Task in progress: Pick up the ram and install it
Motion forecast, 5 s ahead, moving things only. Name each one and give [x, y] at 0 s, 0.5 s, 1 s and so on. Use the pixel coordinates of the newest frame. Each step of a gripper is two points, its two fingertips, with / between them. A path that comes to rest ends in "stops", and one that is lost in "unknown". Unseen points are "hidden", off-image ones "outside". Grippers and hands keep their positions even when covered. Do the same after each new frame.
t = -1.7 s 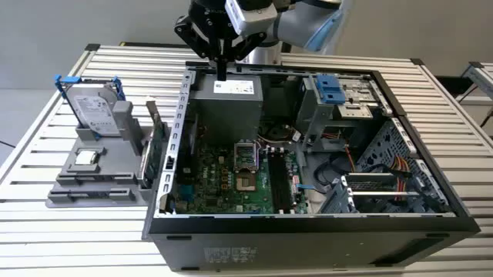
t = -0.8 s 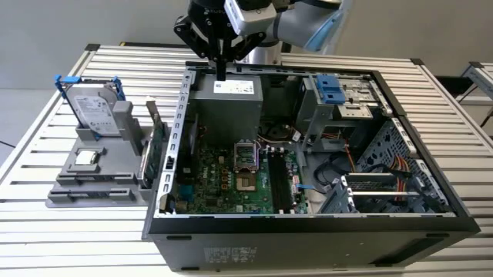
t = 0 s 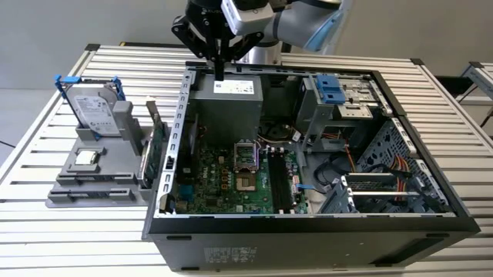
gripper: [220, 78]/[220, 78] [218, 77]/[218, 77] [217, 77]/[217, 77] [215, 77]/[215, 77] [214, 77]/[214, 77] [212, 77]/[212, 77] [211, 77]/[211, 77] [210, 77]/[210, 77] [208, 77]/[208, 77] [206, 77]/[206, 77] [204, 77]/[204, 77]

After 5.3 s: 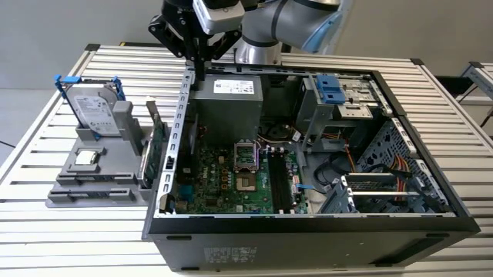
gripper: [202, 77]/[202, 77] [199, 77]/[199, 77] [197, 77]/[197, 77] [194, 77]/[194, 77] [192, 77]/[192, 77] [189, 77]/[189, 77] [187, 77]/[187, 77] [184, 77]/[184, 77] [182, 77]/[182, 77] [180, 77]/[180, 77] [178, 77]/[178, 77]

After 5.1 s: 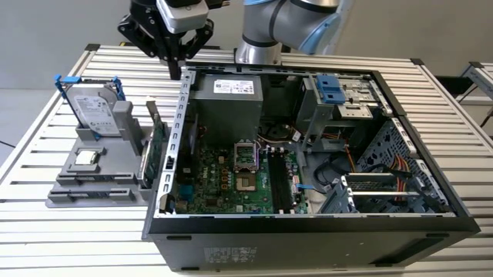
gripper: [177, 77]/[177, 77] [175, 77]/[175, 77] [173, 77]/[173, 77] [170, 77]/[170, 77] [168, 77]/[168, 77] [166, 77]/[166, 77] [164, 77]/[164, 77] [161, 77]/[161, 77] [159, 77]/[159, 77] [157, 77]/[157, 77] [155, 76]/[155, 76]

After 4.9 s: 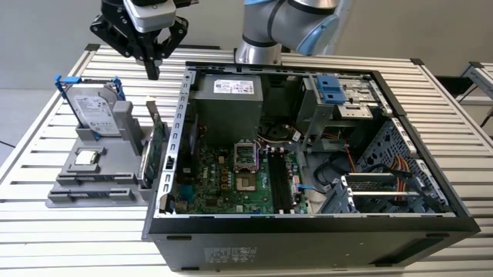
gripper: [155, 76]/[155, 76] [153, 76]/[153, 76] [151, 76]/[151, 76] [149, 76]/[149, 76] [147, 76]/[147, 76] [145, 76]/[145, 76] [144, 76]/[144, 76] [142, 76]/[142, 76] [139, 76]/[139, 76] [137, 76]/[137, 76] [135, 76]/[135, 76]

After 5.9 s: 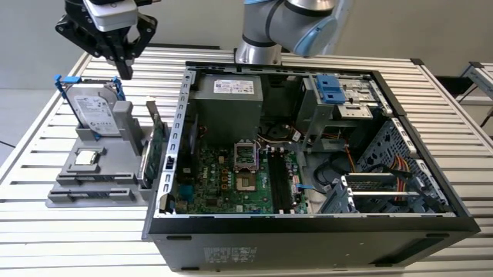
gripper: [128, 76]/[128, 76] [123, 76]/[123, 76] [118, 76]/[118, 76] [112, 76]/[112, 76] [106, 76]/[106, 76] [101, 76]/[101, 76] [97, 76]/[97, 76] [93, 75]/[93, 75] [88, 75]/[88, 75] [83, 75]/[83, 75] [79, 75]/[79, 75]

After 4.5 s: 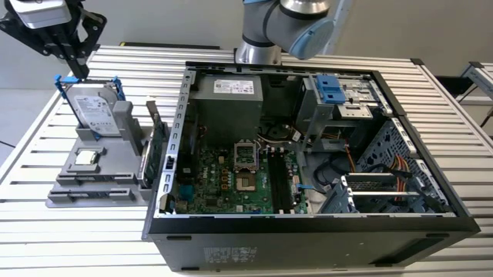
gripper: [83, 75]/[83, 75] [79, 75]/[79, 75] [74, 75]/[74, 75] [70, 75]/[70, 75] [70, 75]/[70, 75] [70, 75]/[70, 75] [70, 76]/[70, 76] [68, 77]/[68, 77] [66, 80]/[66, 80] [65, 83]/[65, 83] [63, 85]/[63, 85]

